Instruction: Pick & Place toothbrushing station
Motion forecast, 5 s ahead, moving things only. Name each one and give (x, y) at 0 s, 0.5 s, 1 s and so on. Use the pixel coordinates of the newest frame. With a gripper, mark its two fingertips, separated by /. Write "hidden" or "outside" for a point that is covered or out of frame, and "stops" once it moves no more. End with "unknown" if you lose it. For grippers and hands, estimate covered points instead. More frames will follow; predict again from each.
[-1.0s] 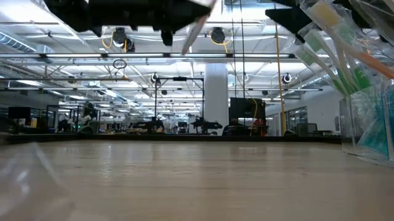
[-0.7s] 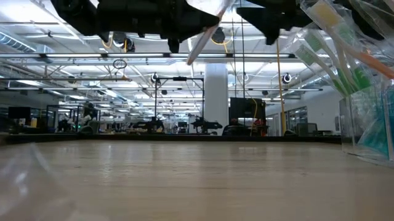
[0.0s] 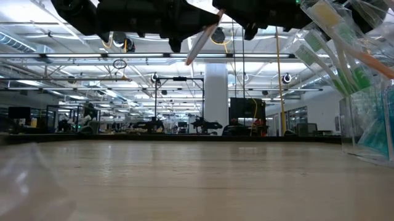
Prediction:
wrapped pale pink toothbrush: (209, 29) hidden hidden (356, 27) (351, 57) (348, 75) stops
robot's left gripper: (217, 21)/(217, 20) (210, 27)/(212, 13) (202, 39)/(207, 22) (202, 41)/(206, 23) (202, 42)/(206, 24) (201, 44)/(206, 27) (202, 40)/(207, 22) (181, 53)/(184, 43) (126, 31)/(117, 17) (106, 48)/(93, 31) (105, 49)/(92, 33)
robot's right gripper: (212, 8)/(212, 9) outside outside outside outside outside/(376, 42) outside outside outside outside outside/(342, 3)

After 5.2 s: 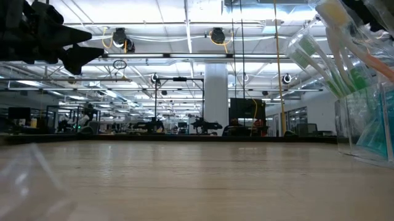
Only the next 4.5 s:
robot's right gripper: (347, 2)/(328, 15) (326, 59)/(312, 65) stops

